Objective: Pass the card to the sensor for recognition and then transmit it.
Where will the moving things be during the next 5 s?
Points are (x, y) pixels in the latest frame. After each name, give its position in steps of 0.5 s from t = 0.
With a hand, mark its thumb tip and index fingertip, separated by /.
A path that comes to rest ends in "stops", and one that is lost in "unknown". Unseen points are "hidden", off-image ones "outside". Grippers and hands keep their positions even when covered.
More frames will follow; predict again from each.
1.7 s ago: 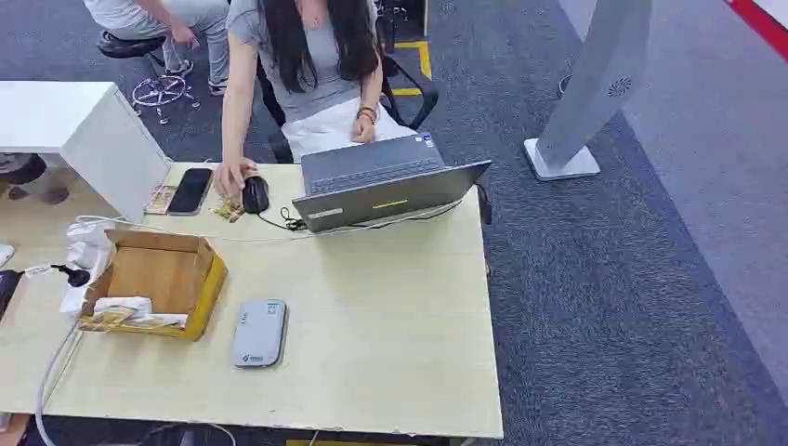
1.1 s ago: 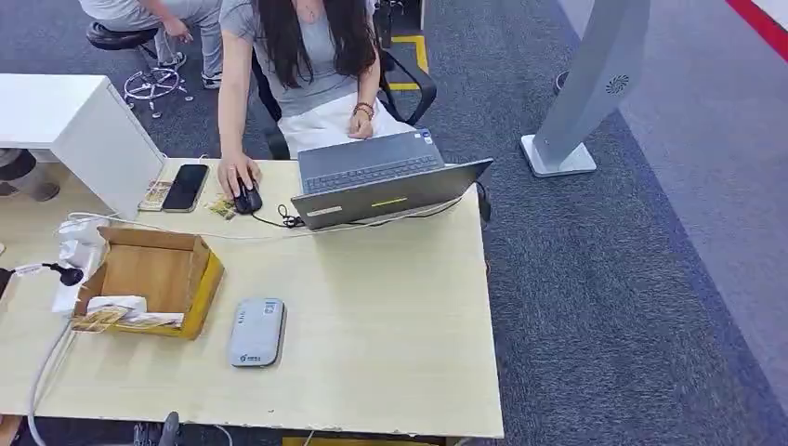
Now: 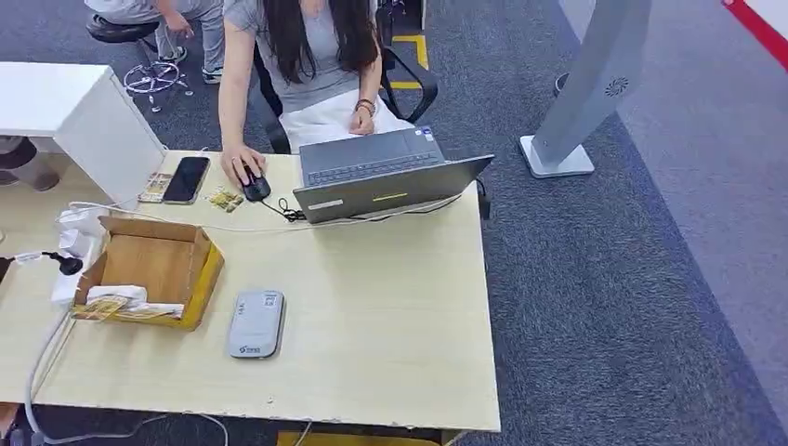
human hand on the left: (264, 168)/(259, 177) (250, 172)/(244, 182) (237, 176)/(230, 187) (227, 180)/(219, 192) (228, 179)/(220, 193) (229, 179)/(220, 193) (229, 179)/(221, 193) (230, 179)/(222, 193) (232, 181)/(222, 191) stops

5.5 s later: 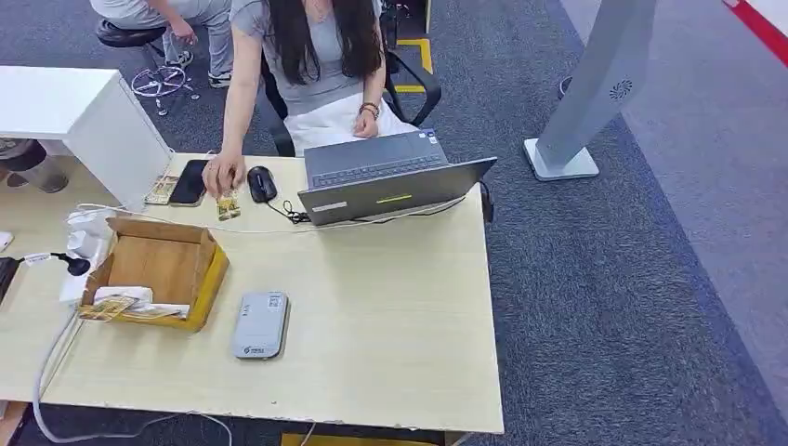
small yellow patterned card: (228, 207) (229, 206) (229, 206) (228, 205) (227, 204) (227, 202) (230, 195) (224, 184) (169, 122) (125, 73) (144, 103)
five-fingered robot hand: outside outside outside outside outside outside outside (113, 96)/(49, 2) (119, 86)/(89, 31) (122, 78)/(118, 55) (141, 108)/(133, 90)
human hand on the left: (236, 186)/(227, 195) (239, 186)/(229, 195) (239, 186)/(229, 195) (237, 186)/(228, 195) (235, 185)/(226, 195) (234, 183)/(225, 193) (232, 172)/(225, 184) (225, 166)/(217, 172) (174, 113)/(165, 112) (151, 81)/(141, 76) (225, 132)/(211, 137)
human hand on the right: (356, 129)/(362, 137) (358, 129)/(364, 137) (357, 129)/(363, 137) (357, 129)/(363, 137) (357, 129)/(363, 137) (357, 130)/(363, 137) (358, 131)/(364, 138) (355, 128)/(361, 136) (355, 127)/(361, 135) (356, 127)/(362, 134) (352, 112)/(357, 115)

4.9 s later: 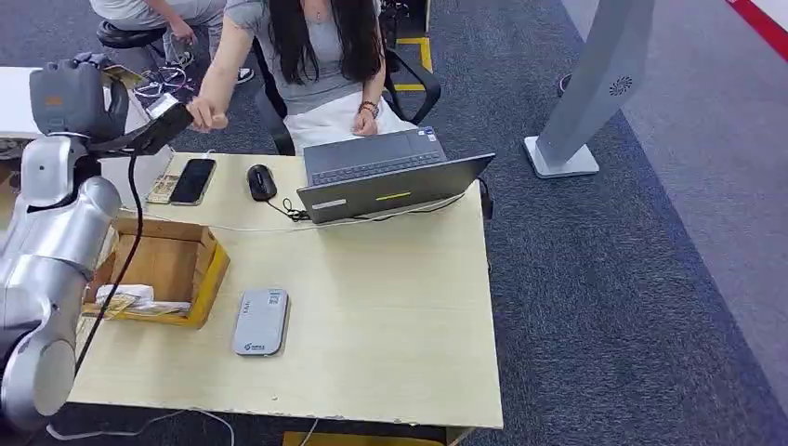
small yellow patterned card: (123, 76) (229, 211) (239, 231) (250, 251) (260, 271) (260, 276) (266, 292) (267, 303) (260, 308) (259, 292) (245, 190)
five-fingered robot hand: (118, 81)/(108, 62) (233, 214)/(234, 203) (241, 235)/(243, 223) (250, 255)/(253, 243) (259, 275)/(262, 262) (260, 280)/(262, 267) (266, 294)/(269, 280) (267, 307)/(271, 294) (262, 315)/(266, 303) (260, 299)/(264, 285) (242, 196)/(244, 181)
human hand on the left: (223, 122)/(207, 126) (232, 170)/(227, 181) (232, 170)/(228, 181) (232, 170)/(229, 181) (232, 170)/(230, 181) (232, 170)/(230, 181) (231, 170)/(230, 181) (230, 170)/(231, 181) (230, 170)/(232, 180) (261, 163)/(252, 178) (261, 159)/(249, 172)
human hand on the right: (356, 127)/(362, 134) (339, 51)/(337, 38) outside outside outside outside outside outside outside outside (334, 4)/(339, 0)

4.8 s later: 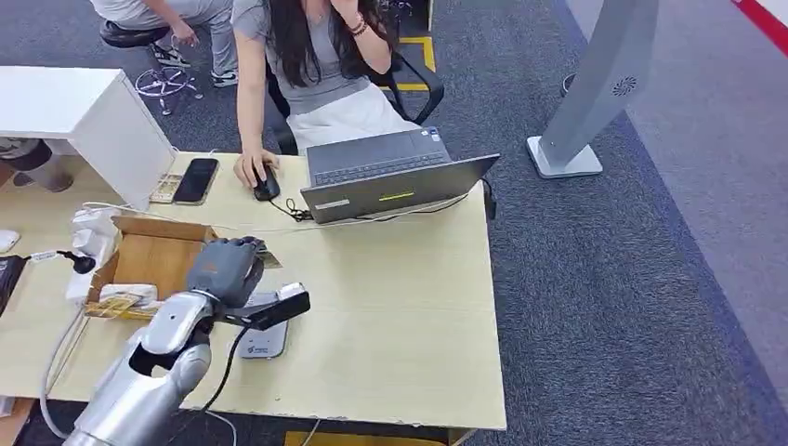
small yellow patterned card: (262, 256) (219, 91) (206, 82) (200, 90) (221, 182) (227, 205) (227, 206) stops
yellow printed ticket card: (108, 306) hidden hidden hidden hidden (105, 309) (106, 309) (107, 309) (107, 309) (107, 309) (131, 291)
five-fingered robot hand: (261, 261)/(264, 249) (214, 97)/(215, 80) (202, 92)/(198, 69) (193, 100)/(181, 53) (206, 151)/(181, 77) (216, 290)/(192, 219) (184, 342)/(164, 271) (160, 350)/(143, 278) (158, 346)/(141, 277) (154, 335)/(145, 290) (157, 307)/(153, 278)
human hand on the left: (276, 164)/(264, 180) (238, 152)/(227, 160) (218, 111)/(207, 122) (195, 94)/(190, 108) (221, 159)/(213, 170) (255, 162)/(237, 181) (268, 165)/(249, 184) (273, 168)/(253, 187) stops
human hand on the right: (334, 4)/(339, 0) outside outside outside (358, 78)/(368, 65) (359, 116)/(365, 119) (361, 127)/(366, 135) stops

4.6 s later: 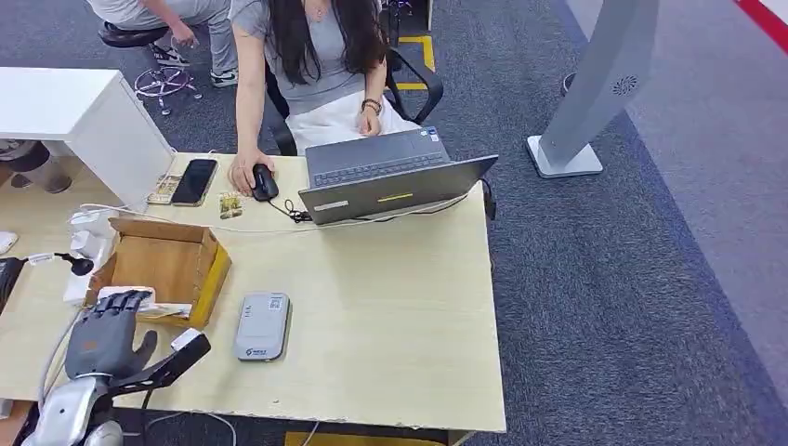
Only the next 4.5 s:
yellow printed ticket card: (107, 309) (137, 286) (166, 263) (189, 146) (181, 113) (189, 106) (216, 178) (225, 200) stops
five-fingered robot hand: (153, 333)/(146, 293) (158, 300)/(154, 274) (163, 268)/(162, 255) (176, 147)/(166, 133) (167, 115)/(155, 101) (168, 106)/(156, 76) (161, 159)/(117, 77) (74, 303)/(22, 262) outside outside
human hand on the left: (273, 169)/(254, 187) (277, 168)/(257, 187) (280, 168)/(260, 186) (271, 162)/(250, 186) (245, 138)/(223, 168) (200, 101)/(189, 114) (216, 165)/(205, 172) (262, 174)/(248, 185) (273, 176)/(260, 186) (243, 184)/(234, 197)

